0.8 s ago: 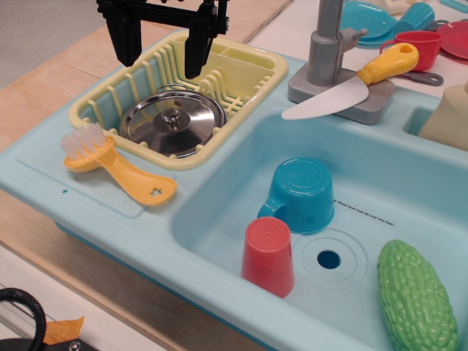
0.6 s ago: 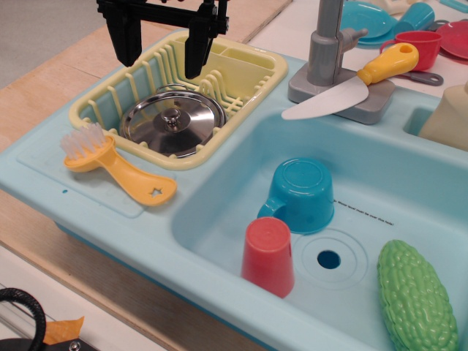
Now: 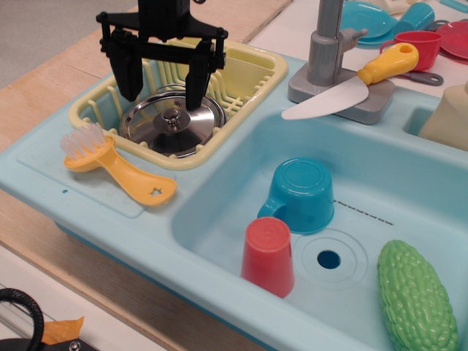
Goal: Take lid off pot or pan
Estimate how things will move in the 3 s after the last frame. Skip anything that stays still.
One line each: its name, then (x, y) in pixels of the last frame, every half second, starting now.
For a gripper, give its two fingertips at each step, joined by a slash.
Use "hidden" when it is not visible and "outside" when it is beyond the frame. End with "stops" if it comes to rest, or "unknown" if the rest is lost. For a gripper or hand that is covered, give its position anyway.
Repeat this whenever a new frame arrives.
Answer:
silver metal lid: (172, 126) (172, 126) (170, 125) (174, 109) (188, 72) (213, 61) (227, 55)
black gripper: (132, 99)/(192, 110) (134, 115)/(188, 122) (149, 120)/(179, 124) (161, 106)/(181, 109) (177, 69)/(197, 73) (202, 58)/(220, 62) (217, 52)/(234, 56)

